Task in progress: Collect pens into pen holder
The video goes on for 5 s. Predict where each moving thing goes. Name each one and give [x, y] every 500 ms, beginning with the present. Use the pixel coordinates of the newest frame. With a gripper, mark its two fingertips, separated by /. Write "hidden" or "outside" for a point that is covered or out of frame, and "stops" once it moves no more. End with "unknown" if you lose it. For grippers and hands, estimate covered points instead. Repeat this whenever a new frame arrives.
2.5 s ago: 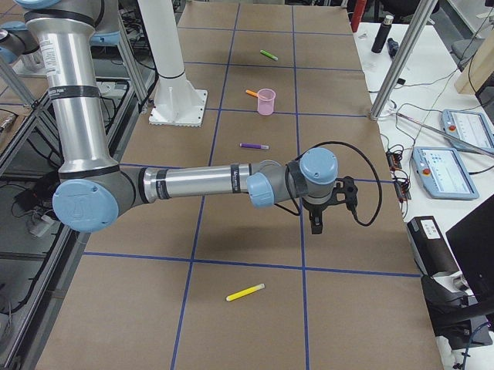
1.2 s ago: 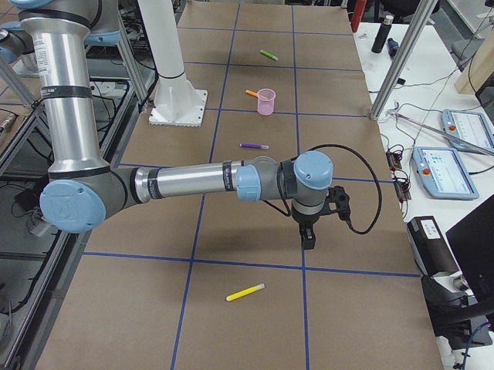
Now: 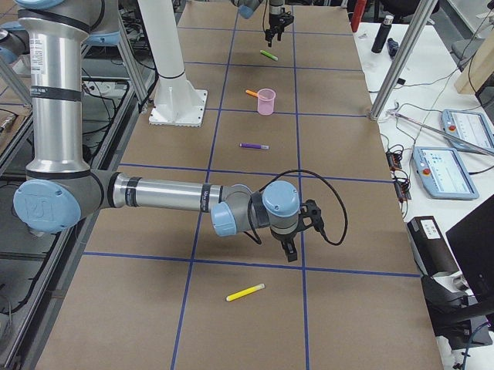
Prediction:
green pen: [269, 55] [269, 55] [269, 55] [269, 55] [269, 55] [269, 55] [269, 54] [274, 52] [278, 50] [283, 49] [291, 55]
robot's left gripper: [277, 44]/[268, 50] [275, 52]/[266, 57] [272, 56]/[263, 60] [271, 57]/[263, 60] [271, 56]/[265, 59] [271, 56]/[267, 58] [271, 56]/[267, 59] [270, 57]/[267, 58] [275, 52]/[273, 53] [287, 49]/[285, 50] [294, 57]/[292, 58]

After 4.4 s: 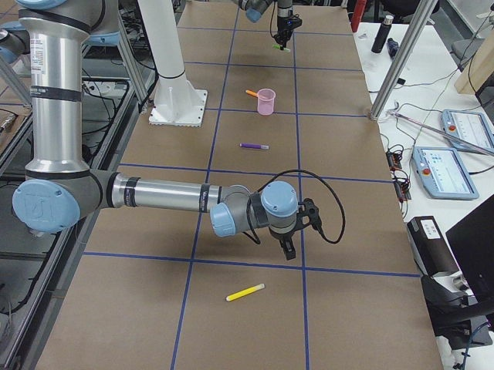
green pen: [282, 48] [290, 54] [290, 63] [282, 74] [273, 85] [269, 95] [267, 102] stops
robot's left gripper: [286, 49]/[284, 50] [293, 55]/[291, 56] [293, 65]/[292, 66] [281, 79]/[279, 80] [276, 86]/[274, 88] [276, 90]/[274, 92] [279, 83]/[271, 90] [294, 58]/[285, 68] [298, 37]/[293, 45] [296, 33]/[292, 41] [296, 33]/[292, 41]
robot's right gripper: [279, 227]/[288, 252] [279, 227]/[288, 252] [280, 226]/[289, 252] [282, 224]/[291, 249] [282, 223]/[292, 248] [282, 223]/[291, 248] [280, 228]/[288, 252] [273, 252]/[280, 277] [262, 268]/[268, 290] [254, 274]/[258, 291] [249, 277]/[253, 291]

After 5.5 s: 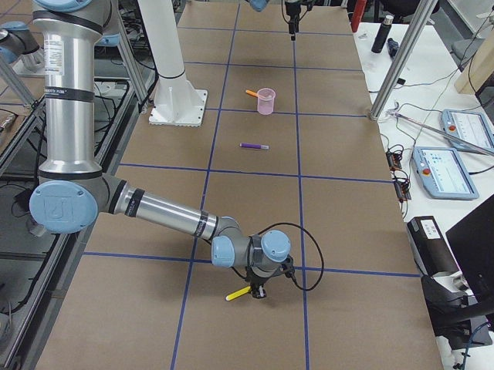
yellow pen: [245, 292] [250, 285] [254, 278] [273, 241] [293, 197] [288, 159] [283, 120] [279, 85] [276, 88] [274, 91] hidden
robot's right gripper: [248, 280]/[251, 291] [247, 288]/[249, 292] [254, 278]/[256, 283] [279, 239]/[280, 244] [306, 174]/[305, 178] [303, 115]/[302, 119] [289, 87]/[289, 90] [281, 83]/[282, 86] [278, 84]/[279, 86] [276, 85]/[276, 87] [274, 84]/[276, 92]

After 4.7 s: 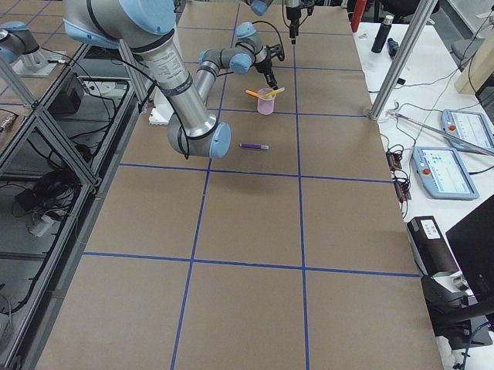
robot's right gripper: [275, 85]/[276, 88] [272, 85]/[274, 94] [277, 101]/[278, 112] [279, 129]/[278, 139] [272, 138]/[271, 148] [262, 140]/[261, 149] [259, 145]/[258, 151] stops

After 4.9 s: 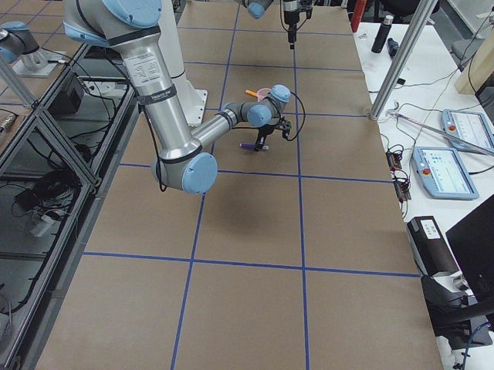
purple pen: [254, 146] [256, 141] [262, 127] [272, 107] [282, 86] [278, 87] [272, 91] [269, 94] hidden hidden hidden
robot's left gripper: [293, 43]/[291, 50] [293, 42]/[291, 49] [292, 45]/[289, 51] [281, 58]/[277, 65] [280, 59]/[276, 66] [278, 57]/[273, 64] [277, 58]/[273, 65] [271, 64]/[267, 72] [263, 77]/[257, 84] [265, 85]/[258, 91] [266, 88]/[259, 94]
robot's right gripper: [257, 145]/[256, 151] [256, 144]/[255, 147] [269, 127]/[268, 130] [287, 99]/[287, 102] [286, 84]/[286, 86] [275, 88]/[275, 91] [273, 89]/[273, 92] [275, 82]/[276, 94] [286, 99]/[287, 113] [290, 111]/[292, 127] [289, 119]/[291, 134]

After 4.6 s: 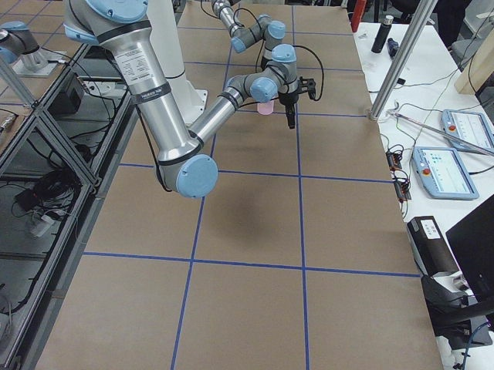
robot's left gripper: [265, 86]/[258, 92] [266, 88]/[259, 95] [263, 90]/[256, 96] [262, 91]/[255, 97] [261, 93]/[254, 99] [260, 94]/[254, 99] [259, 95]/[256, 98] [259, 95]/[257, 96] [259, 85]/[258, 87] [263, 78]/[262, 79] [269, 79]/[267, 80]

